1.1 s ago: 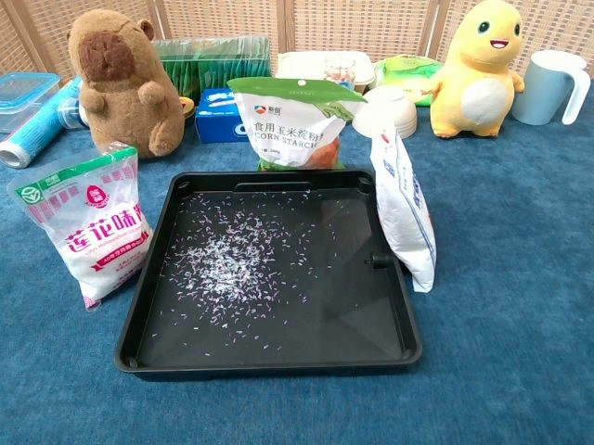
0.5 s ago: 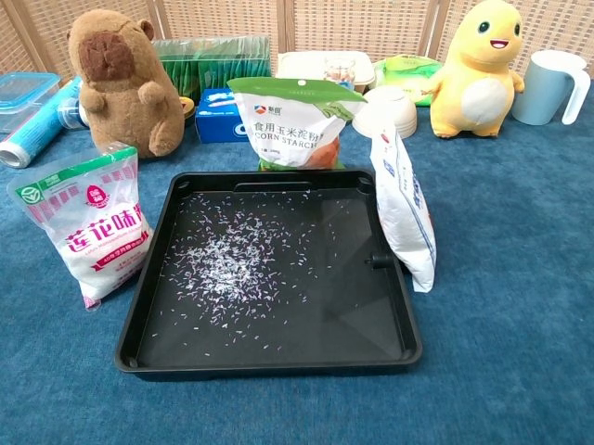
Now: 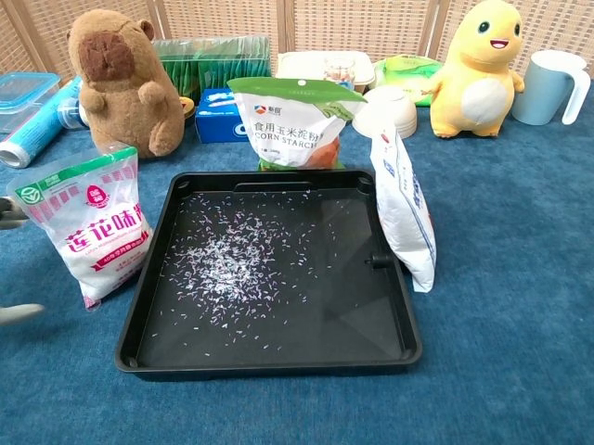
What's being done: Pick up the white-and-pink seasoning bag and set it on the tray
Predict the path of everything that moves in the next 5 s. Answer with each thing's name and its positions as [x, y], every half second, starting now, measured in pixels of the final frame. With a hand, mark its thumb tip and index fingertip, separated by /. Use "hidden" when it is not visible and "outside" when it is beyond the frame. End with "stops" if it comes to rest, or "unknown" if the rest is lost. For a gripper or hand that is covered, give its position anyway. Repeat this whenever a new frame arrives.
white-and-pink seasoning bag: [91, 223] [91, 223] [91, 223] [83, 205] [62, 180] [67, 169] [105, 175] [125, 183] [135, 188] [141, 183] [142, 167]
five-fingered robot hand: [43, 309]/[54, 208] [100, 294]/[95, 213] [121, 281]/[102, 221] [108, 251]/[86, 210] [66, 221]/[66, 178] [42, 185]/[87, 155] [79, 166]/[130, 164] [102, 156]/[149, 171] [114, 156]/[160, 175] [120, 153]/[166, 169] [117, 141]/[163, 149]

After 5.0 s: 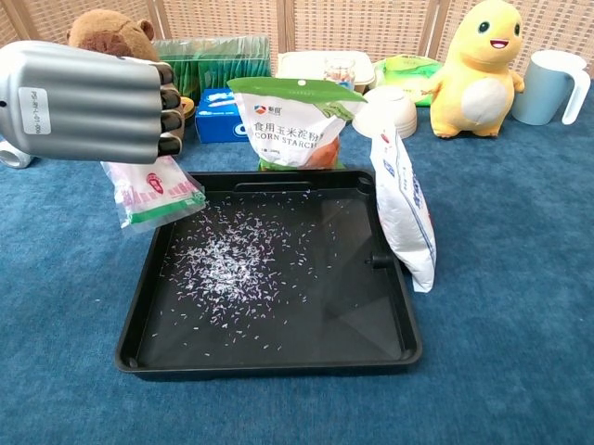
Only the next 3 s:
white-and-pink seasoning bag: [142, 167] [154, 178] [105, 144] [70, 150] [87, 187] [121, 230] [122, 240]
five-fingered robot hand: [117, 141]/[163, 149] [128, 150]/[175, 157] [83, 161]/[114, 119] [65, 185]/[70, 134] [77, 217]/[75, 149] [85, 239]/[97, 137] outside

